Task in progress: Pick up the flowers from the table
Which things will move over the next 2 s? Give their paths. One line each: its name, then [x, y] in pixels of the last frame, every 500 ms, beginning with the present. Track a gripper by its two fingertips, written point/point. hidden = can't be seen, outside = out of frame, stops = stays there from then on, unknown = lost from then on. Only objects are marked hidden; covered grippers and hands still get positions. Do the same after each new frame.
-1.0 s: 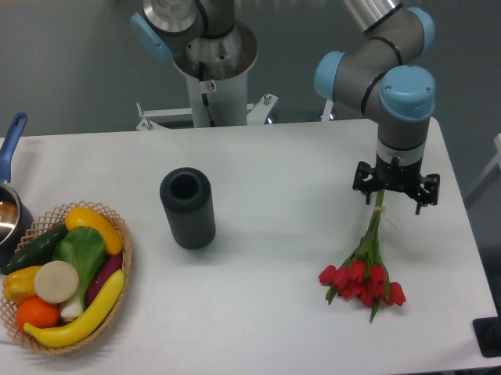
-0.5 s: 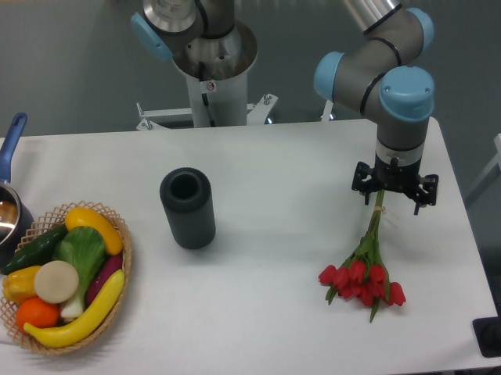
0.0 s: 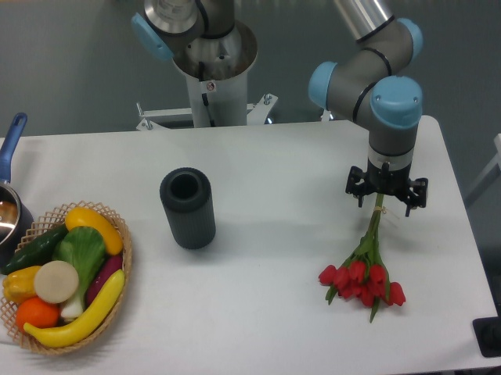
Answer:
red tulip bouquet: [366, 266] [366, 266] [364, 263] [367, 259] [385, 246]
gripper: [405, 211]/[362, 203] [396, 226]/[357, 212] [380, 229]/[369, 225] [382, 221]/[382, 220] [401, 202]/[400, 201]

